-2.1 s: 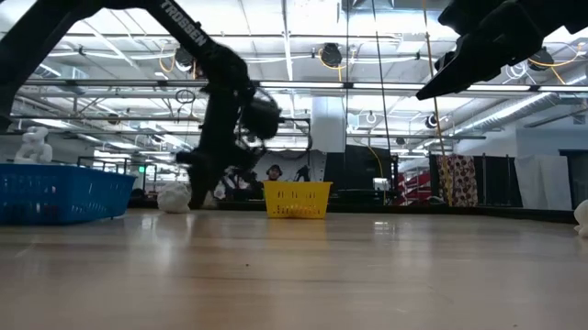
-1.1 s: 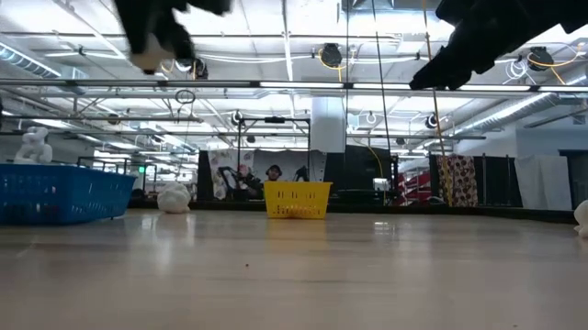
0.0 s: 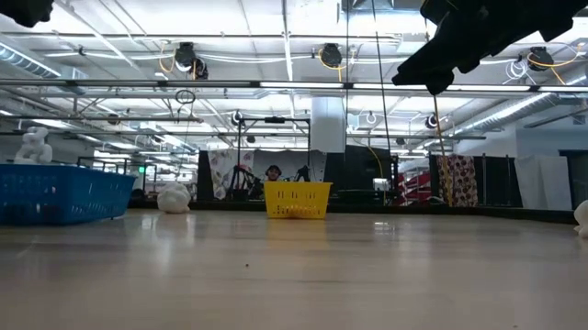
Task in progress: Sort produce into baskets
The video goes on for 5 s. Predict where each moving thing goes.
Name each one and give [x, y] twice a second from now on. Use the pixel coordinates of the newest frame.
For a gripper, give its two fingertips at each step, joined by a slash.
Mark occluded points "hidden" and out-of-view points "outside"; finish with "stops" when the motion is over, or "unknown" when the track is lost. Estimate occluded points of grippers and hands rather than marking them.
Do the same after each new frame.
robot's left gripper: outside outside outside [131, 118]/[106, 106] [302, 81]/[299, 82] [347, 87]/[354, 90] [345, 102]/[347, 105] [352, 90]/[354, 93] [352, 89]/[355, 92] [350, 94]/[351, 98] [349, 96]/[351, 100]
robot's right gripper: [398, 73]/[392, 82] [398, 73]/[392, 82] [398, 73]/[393, 82] [435, 81]/[428, 97] [564, 75]/[545, 100] outside outside outside outside outside outside

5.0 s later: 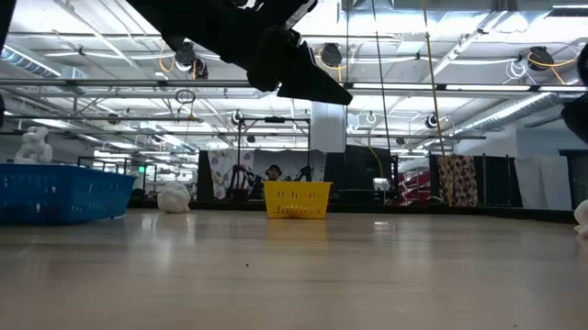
white garlic bulb: hidden hidden hidden hidden hidden [397, 1] [391, 1] [391, 3] [294, 7] [168, 15] [1, 27]
robot's left gripper: [349, 96]/[351, 100] [348, 98]/[350, 102] [356, 86]/[357, 87] [381, 11]/[373, 4] outside outside outside outside outside/[371, 2] [171, 10]/outside outside
robot's right gripper: outside outside outside [449, 2]/[444, 33] outside outside/[388, 8] outside/[385, 3] outside/[383, 8] outside/[379, 18] [374, 16]/[372, 33] [389, 50]/[384, 59]

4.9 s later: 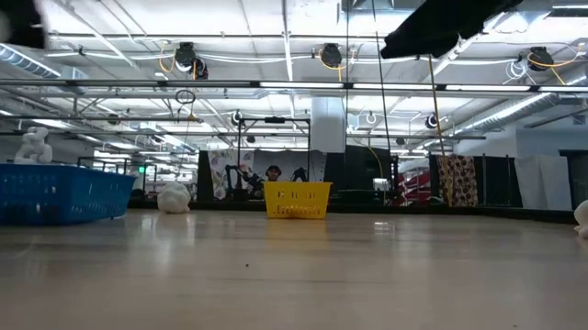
robot's left gripper: outside outside outside outside [213, 84]/[203, 72] [233, 88]/[226, 78] [283, 66]/[274, 53] [292, 67]/[279, 51] [289, 61]/[275, 44] [289, 61]/[274, 43] [288, 58]/[272, 40]
robot's right gripper: [387, 45]/[382, 56] [385, 56]/[380, 62] [379, 65]/[376, 70] [407, 44]/[388, 61] [486, 52]/[457, 80] outside outside outside/[571, 155] outside/[573, 182] outside/[577, 211] outside

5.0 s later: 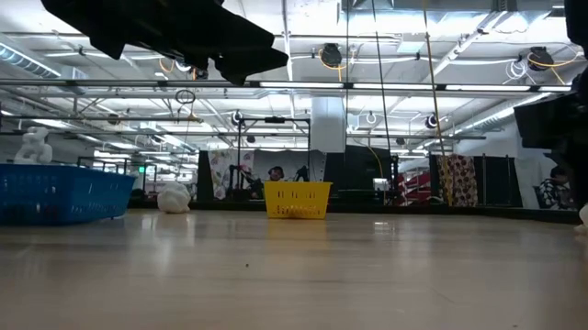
large white garlic bulb: [586, 214] [567, 197] [444, 88] [390, 2] [390, 2] [389, 2] [388, 1] hidden hidden hidden hidden
robot's left gripper: [288, 58]/[272, 40] [289, 61]/[274, 42] [322, 48]/[309, 33] [349, 4]/outside [373, 8]/[364, 13] outside outside outside outside outside outside
robot's right gripper: outside [586, 215]/[561, 209] [443, 91]/[426, 111] outside/[374, 14] outside/[374, 15] outside/[373, 15] outside/[371, 11] outside/[356, 7] outside/[362, 9] outside/[364, 15] outside/[358, 27]

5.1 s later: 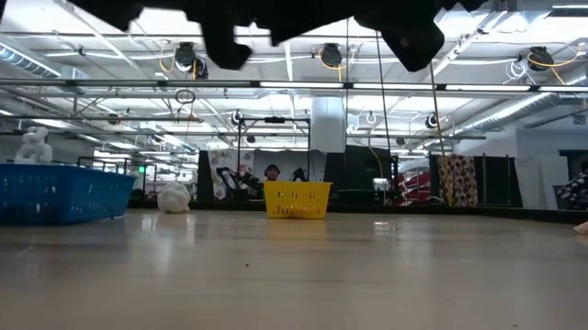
large white garlic bulb: hidden [227, 15] [128, 26] hidden hidden hidden hidden hidden hidden hidden hidden
robot's left gripper: outside [259, 23]/[235, 26] [54, 81]/[15, 64] outside outside outside [51, 143]/outside [229, 101]/[209, 89] [280, 98]/[267, 92] [309, 104]/[298, 98] [315, 107]/[308, 99]
robot's right gripper: outside/[359, 21] outside/[361, 17] outside/[360, 27] outside/[367, 43] [402, 11]/[372, 52] [406, 19]/[375, 57] [405, 40]/[378, 74] [479, 135]/[467, 162] outside outside outside

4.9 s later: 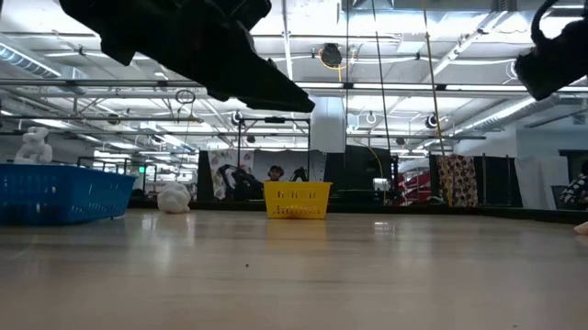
cream garlic bulb: hidden hidden hidden hidden hidden [378, 35] [362, 40] [350, 33] [341, 24] [337, 25] [334, 25]
robot's left gripper: [314, 107]/[306, 99] [317, 104]/[310, 97] [318, 104]/[309, 96] [318, 105]/[310, 96] [337, 81]/[325, 60] [360, 47]/[348, 14] [366, 32]/[356, 0] [365, 33]/[358, 14] [358, 0]/outside [353, 2]/[361, 10] [353, 11]/[358, 17]
robot's right gripper: outside outside outside outside outside [372, 22]/[372, 42] [351, 36]/[353, 54] [337, 19]/[340, 39] [333, 11]/[337, 33] [322, 8]/[327, 30] [322, 10]/[326, 32]

